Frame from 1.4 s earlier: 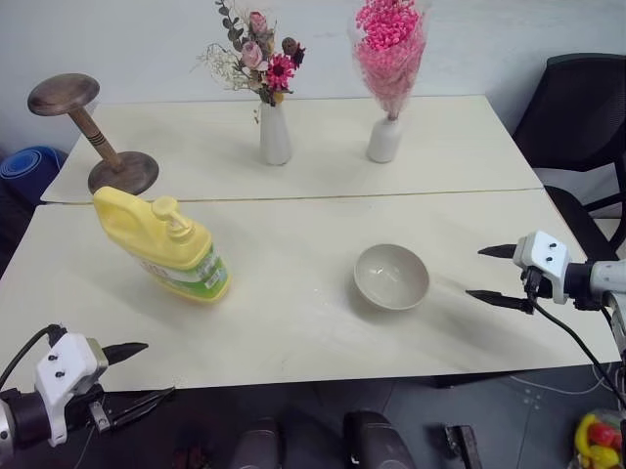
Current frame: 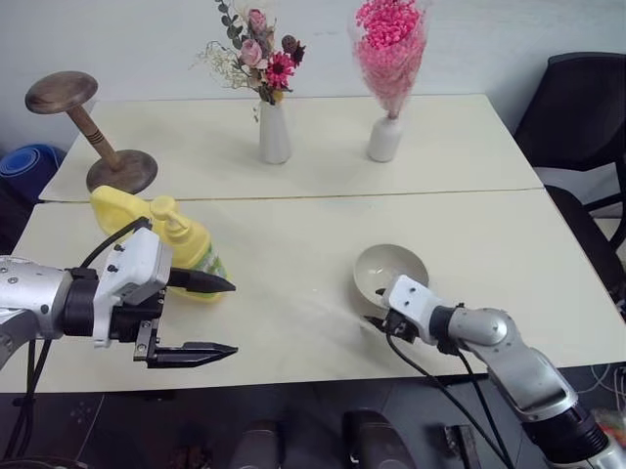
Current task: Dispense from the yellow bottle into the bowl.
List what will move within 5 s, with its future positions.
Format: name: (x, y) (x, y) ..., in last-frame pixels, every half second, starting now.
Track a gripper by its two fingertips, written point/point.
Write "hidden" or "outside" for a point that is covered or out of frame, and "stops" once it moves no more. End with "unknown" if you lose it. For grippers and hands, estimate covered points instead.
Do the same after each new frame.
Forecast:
beige bowl: (391, 278) (392, 275) (313, 247) (215, 241) (204, 250) (192, 269) (191, 268) (187, 247) (178, 218) (193, 214) (222, 229)
left gripper: (236, 288)/(239, 350) (238, 276)/(243, 336) (136, 208)/(148, 264) (92, 172)/(104, 209) (124, 187)/(129, 201) (122, 191)/(124, 198) (125, 191)/(127, 197) (123, 205)/(125, 210) (115, 200)/(118, 205) (109, 185)/(112, 191) (115, 187)/(118, 192)
right gripper: (376, 291)/(363, 317) (374, 295)/(366, 305) (311, 276)/(308, 287) (231, 274)/(232, 287) (228, 280)/(231, 293) (228, 300)/(234, 312) (226, 297)/(233, 307) (207, 275)/(213, 288) (191, 244)/(196, 257) (205, 239)/(209, 252) (234, 256)/(238, 269)

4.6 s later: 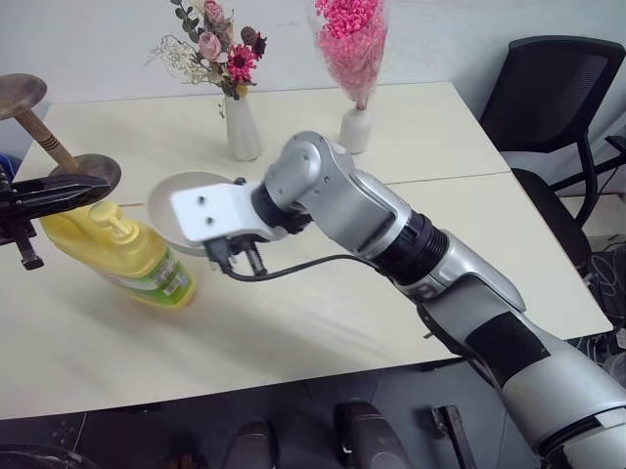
beige bowl: (197, 214) (228, 233) (216, 254) (203, 265) (202, 247) (188, 244) (191, 259) (187, 259) (184, 259) (235, 252) (367, 241)
left gripper: (108, 182)/(111, 188) (117, 188)/(120, 193) (126, 187)/(129, 192) (127, 188)/(129, 193) (125, 188)/(128, 193) (127, 187)/(130, 192) (132, 183)/(135, 189) (140, 189)/(143, 195) (148, 196)/(150, 202) (127, 173)/(141, 203) (127, 284)/(142, 346)
right gripper: (209, 239)/(213, 252) (240, 261)/(244, 273) (239, 284)/(245, 295) (231, 294)/(238, 306) (211, 273)/(217, 286) (199, 271)/(205, 283) (208, 288)/(215, 301) (209, 288)/(216, 301) (209, 287)/(216, 301) (259, 281)/(262, 292) (372, 253)/(370, 272)

